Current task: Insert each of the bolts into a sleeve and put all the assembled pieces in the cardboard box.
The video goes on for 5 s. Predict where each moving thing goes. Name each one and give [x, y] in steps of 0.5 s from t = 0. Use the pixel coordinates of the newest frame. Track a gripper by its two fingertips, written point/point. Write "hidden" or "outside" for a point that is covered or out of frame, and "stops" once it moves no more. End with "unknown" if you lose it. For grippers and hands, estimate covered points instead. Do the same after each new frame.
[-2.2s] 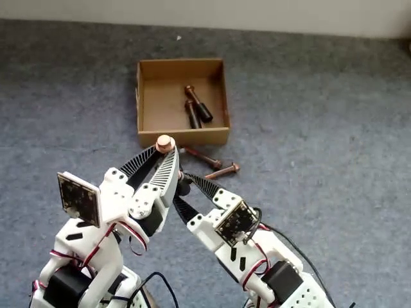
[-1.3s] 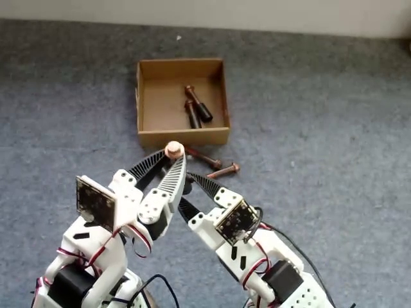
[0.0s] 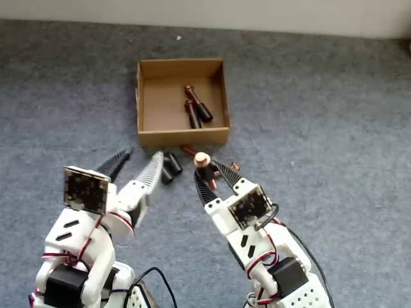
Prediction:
copper bolt: [207, 170] hidden hidden hidden [184, 124] [185, 123] [185, 123] [185, 123] hidden [185, 123] [185, 123]
black sleeve: [205, 171] hidden hidden hidden [180, 123] [182, 121] [182, 121] [182, 121] hidden [182, 121] [182, 121]
black sleeve: [173, 164] [173, 164] [173, 164] [173, 164] [173, 164] [173, 164] hidden hidden hidden [247, 169] [267, 164]
left gripper: [132, 150]/[161, 152] [118, 160]/[141, 162] [105, 171]/[121, 171] [94, 179]/[105, 179] [94, 179]/[105, 179] [94, 179]/[105, 179] [94, 179]/[105, 179] [94, 179]/[106, 179] [96, 179]/[107, 179] [98, 178]/[110, 179] [113, 173]/[124, 177]
right gripper: [196, 170]/[211, 160] [184, 151]/[200, 141] [172, 132]/[188, 121] [162, 115]/[183, 104] [173, 123]/[195, 112] [168, 154]/[187, 145] [166, 165]/[182, 158] [171, 166]/[183, 160] [190, 163]/[203, 156] [228, 170]/[241, 165] [261, 167]/[276, 165]

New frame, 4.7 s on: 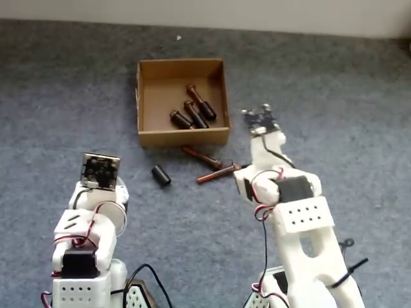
black sleeve: [247, 169] [281, 161] [300, 157] [301, 157] [301, 155] [301, 155] [301, 155] [301, 155] [301, 155] [296, 158] [271, 160]
left gripper: [100, 178]/[111, 179] [122, 170]/[133, 176] [162, 150]/[172, 165] [191, 142]/[191, 161] [199, 148]/[197, 163] [201, 150]/[198, 164] [203, 152]/[200, 163] [204, 151]/[201, 160] [202, 143]/[201, 152] [182, 143]/[188, 151] [160, 142]/[172, 147]
right gripper: [243, 173]/[257, 168] [274, 162]/[289, 162] [290, 155]/[308, 161] [290, 154]/[308, 160] [291, 153]/[309, 158] [291, 153]/[309, 158] [291, 153]/[309, 158] [291, 153]/[309, 158] [291, 153]/[309, 159] [286, 156]/[304, 161] [262, 159]/[279, 159]

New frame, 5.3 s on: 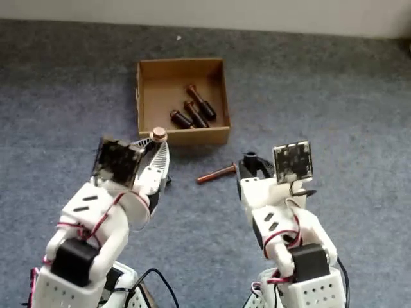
dark copper bolt: [156, 146] [162, 157] [172, 156] [179, 155] [175, 151] [176, 152] [177, 156] [185, 169] [201, 172] [223, 165] [228, 160]
black sleeve: [251, 164] [214, 173] [203, 172] [193, 172] [188, 175] [186, 177] [188, 176] [188, 174] [200, 171] [222, 165] [227, 162]
left gripper: [151, 139]/[165, 141] [153, 147]/[171, 149] [163, 147]/[180, 149] [169, 145]/[186, 148] [164, 142]/[181, 144] [165, 142]/[182, 145] [166, 147]/[183, 149] [175, 153]/[195, 157] [175, 157]/[195, 166] [140, 166]/[155, 173] [103, 179]/[114, 180]
right gripper: [241, 162]/[258, 158] [204, 175]/[219, 163] [192, 174]/[206, 161] [181, 175]/[194, 161] [177, 178]/[190, 163] [174, 179]/[188, 165] [176, 178]/[189, 164] [183, 178]/[197, 163] [193, 171]/[207, 157] [211, 164]/[229, 153] [212, 149]/[229, 140]

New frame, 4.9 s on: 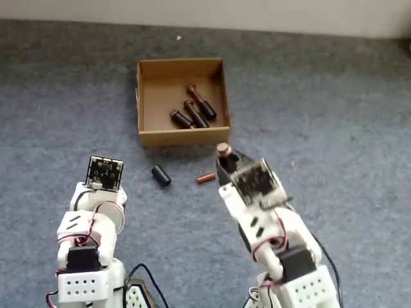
dark copper bolt: [228, 160] hidden hidden hidden [202, 111] [202, 111] [202, 111] [202, 111] [202, 111] hidden [202, 111]
black sleeve: [227, 162] hidden hidden hidden [198, 108] [198, 108] [198, 108] [198, 108] [198, 108] hidden [198, 108]
black sleeve: [161, 176] [161, 176] [161, 176] [161, 176] [161, 176] hidden hidden [162, 178] [169, 172] hidden [238, 166]
copper bolt with black sleeve: [202, 103] [202, 103] [206, 101] [209, 99] [211, 97] [207, 98] stops
left gripper: [103, 179]/[114, 180] [102, 179]/[113, 180] [102, 179]/[113, 180] [102, 179]/[113, 180] [99, 179]/[110, 180] [88, 180]/[99, 181] [87, 180]/[98, 181] [87, 180]/[98, 181] [87, 180]/[98, 181] [87, 180]/[98, 181] [91, 180]/[102, 180]
right gripper: [216, 160]/[234, 151] [192, 105]/[209, 98] [185, 121]/[202, 112] [178, 136]/[195, 127] [167, 155]/[184, 144] [152, 175]/[169, 163] [153, 179]/[168, 169] [156, 180]/[168, 172] [161, 173]/[174, 166] [192, 173]/[205, 165] [225, 171]/[240, 165]

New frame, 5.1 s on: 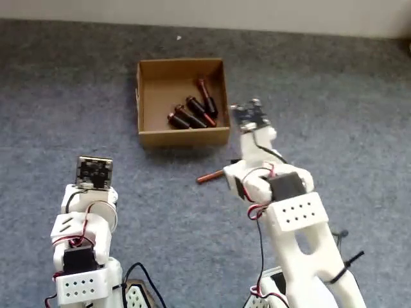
copper bolt: [219, 173] [219, 173] [219, 173] [219, 173] [221, 172] [223, 171] [225, 170] hidden [160, 145] [152, 148] [161, 150]
black sleeve: [238, 166] [261, 158] [289, 151] [300, 148] [300, 148] [300, 148] [287, 148] [250, 157] [216, 168] [195, 176] [184, 175]
left gripper: [92, 180]/[103, 180] [120, 172]/[134, 178] [163, 164]/[175, 177] [200, 163]/[209, 177] [215, 165]/[222, 176] [218, 164]/[224, 174] [203, 155]/[210, 163] [173, 141]/[185, 146] [156, 136]/[171, 138] [145, 138]/[160, 139] [151, 140]/[168, 140]
right gripper: [232, 171]/[247, 164] [251, 159]/[270, 157] [279, 150]/[298, 152] [290, 146]/[309, 150] [290, 146]/[309, 150] [290, 146]/[309, 150] [277, 145]/[296, 148] [240, 155]/[258, 152] [207, 169]/[223, 161] [185, 177]/[201, 166] [174, 178]/[189, 164]

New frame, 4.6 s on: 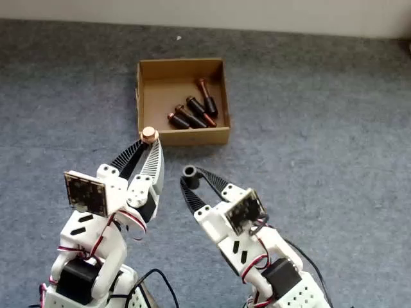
copper bolt: [150, 148] [164, 151] [163, 150] [178, 156] [180, 159] [184, 163] [187, 167] [192, 168] [196, 168] [198, 160] [200, 135]
black sleeve: [191, 177] [182, 175] [182, 176] [182, 176] [183, 176] [187, 173] [191, 171] [193, 170] [196, 169] [198, 161] [199, 135]
left gripper: [143, 139]/[158, 139] [153, 140]/[170, 141] [152, 139]/[170, 139] [166, 146]/[184, 148] [170, 147]/[186, 151] [173, 150]/[189, 155] [176, 153]/[193, 159] [156, 167]/[170, 173] [135, 182]/[147, 186] [122, 189]/[133, 193] [122, 193]/[132, 197]
right gripper: [181, 178]/[196, 167] [172, 178]/[187, 164] [171, 178]/[186, 165] [172, 179]/[186, 165] [173, 178]/[188, 166] [178, 176]/[192, 162] [182, 173]/[196, 159] [184, 170]/[199, 158] [186, 168]/[201, 156] [187, 159]/[203, 149] [188, 134]/[206, 124]

